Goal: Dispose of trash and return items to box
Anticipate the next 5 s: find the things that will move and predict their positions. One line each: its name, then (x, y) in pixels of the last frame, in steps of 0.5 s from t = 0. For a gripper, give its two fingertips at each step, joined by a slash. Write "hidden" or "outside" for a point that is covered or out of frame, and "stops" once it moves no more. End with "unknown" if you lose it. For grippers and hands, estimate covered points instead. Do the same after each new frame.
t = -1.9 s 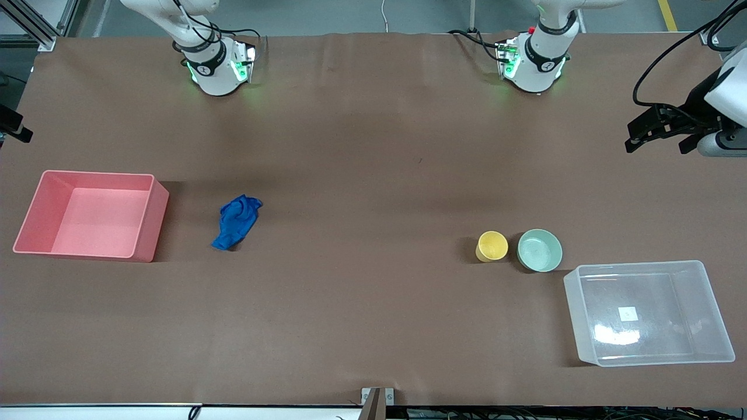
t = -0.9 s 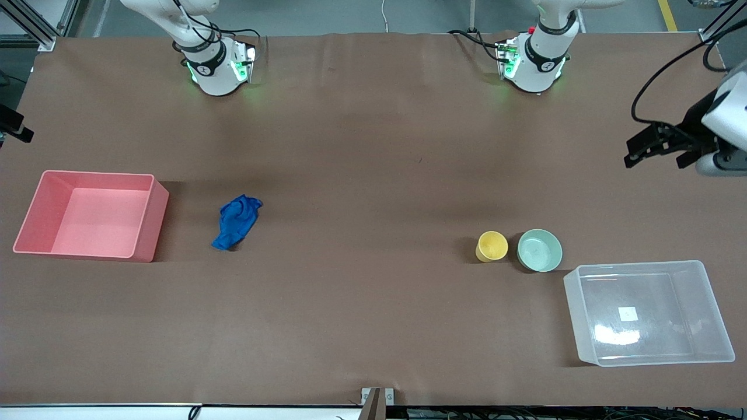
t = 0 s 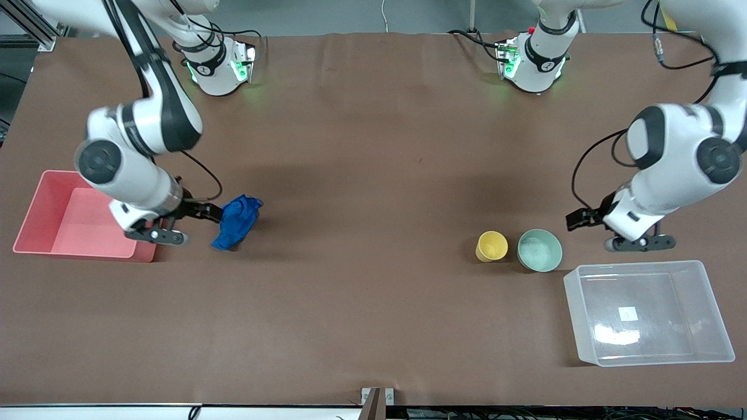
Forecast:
blue cloth: (237, 222) (237, 222) (237, 221) (195, 207) (153, 194) (130, 194) (126, 206) (121, 217) stops
green bowl: (539, 250) (539, 250) (539, 250) (559, 250) (580, 250) (598, 263) (615, 288) (631, 314) (630, 317) stops
robot's left gripper: (570, 228)/(603, 226) (547, 248)/(576, 247) (541, 257)/(563, 256) (547, 258)/(549, 258) (575, 253)/(577, 253) (649, 271)/(650, 271) (681, 303)/(683, 303) (652, 316)/(653, 316) (644, 319)/(656, 318) (641, 311)/(678, 309) (604, 256)/(643, 259)
robot's right gripper: (183, 215)/(217, 219) (211, 233)/(240, 236) (222, 233)/(236, 235) (226, 235)/(229, 236) (179, 220)/(183, 220) (68, 199)/(73, 199) (91, 219)/(95, 218) (96, 221)/(116, 219) (43, 198)/(80, 199) (15, 158)/(59, 166) outside/(27, 141)

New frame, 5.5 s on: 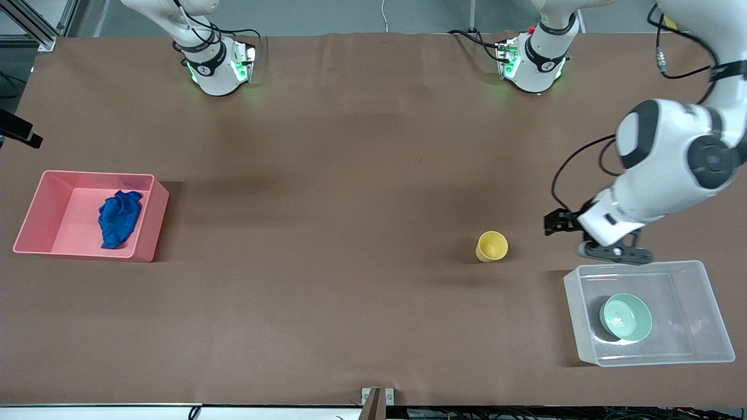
yellow cup: (491, 246) (491, 246) (491, 246) (493, 249) (504, 256) (563, 275) (643, 282) (671, 287) (662, 298) (647, 307) (638, 312)
robot's left gripper: (548, 231)/(582, 237) (505, 236)/(534, 241) (490, 242)/(516, 247) (498, 248)/(503, 249) (514, 260)/(515, 260) (574, 278)/(575, 279) (668, 287)/(669, 288) (691, 291)/(693, 292) (680, 302)/(681, 302) (664, 308)/(665, 308) (656, 313)/(673, 316)

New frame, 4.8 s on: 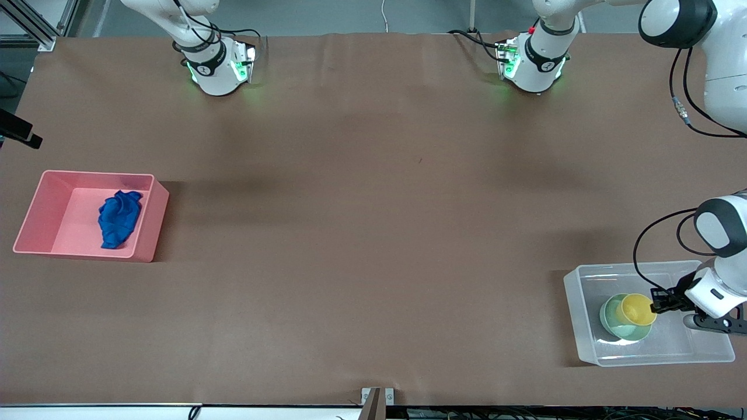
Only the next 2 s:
robot's left gripper: (653, 310)/(658, 310) (673, 309)/(710, 316) (650, 224)/(703, 233) (657, 148)/(709, 156) (655, 146)/(707, 151)

